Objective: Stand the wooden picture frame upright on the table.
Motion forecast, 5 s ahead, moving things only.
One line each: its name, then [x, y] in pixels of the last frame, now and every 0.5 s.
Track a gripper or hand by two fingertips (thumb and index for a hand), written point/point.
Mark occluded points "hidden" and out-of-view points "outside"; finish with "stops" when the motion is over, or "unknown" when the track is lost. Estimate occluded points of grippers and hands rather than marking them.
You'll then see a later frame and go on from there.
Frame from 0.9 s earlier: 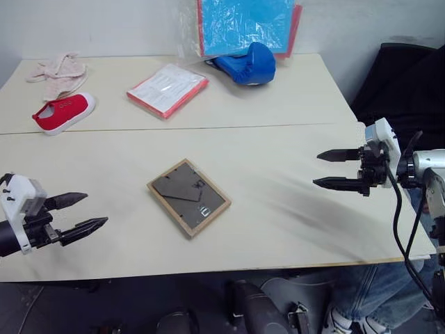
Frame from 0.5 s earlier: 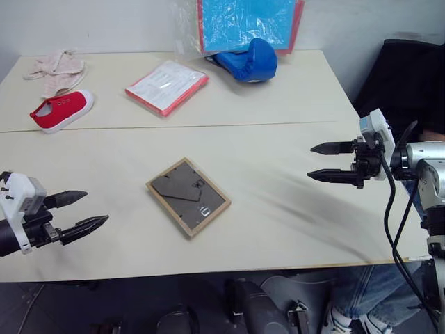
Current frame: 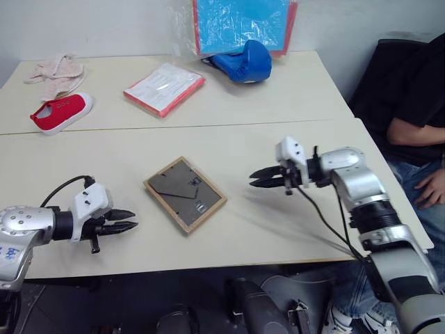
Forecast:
wooden picture frame: [186, 195] [190, 193] [195, 190] [201, 189] [206, 185] [209, 178] [213, 171] [217, 164] [217, 161] [213, 157] [211, 152]
left gripper: [138, 223]/[136, 214] [148, 215]/[145, 209] [157, 206]/[154, 204] [172, 200]/[168, 200] [199, 199]/[195, 201] [203, 195]/[199, 197] [205, 191]/[201, 193] [209, 186]/[204, 189] [209, 184]/[204, 187] [207, 180]/[203, 183] [182, 188]/[171, 180]
right gripper: [249, 184]/[249, 177] [243, 188]/[244, 183] [238, 192]/[239, 189] [233, 197]/[234, 195] [230, 198]/[231, 196] [233, 198]/[234, 188] [238, 188]/[241, 164] [233, 187]/[237, 156] [244, 149]/[246, 166] [230, 138]/[232, 148] [221, 154]/[224, 153]
human hand: [414, 187]/[414, 202] [414, 187]/[415, 202] [414, 187]/[415, 201] [418, 190]/[419, 203] [433, 203]/[433, 219] [429, 199]/[430, 214] [428, 197]/[429, 213] [429, 198]/[430, 213] [423, 193]/[423, 209] stops

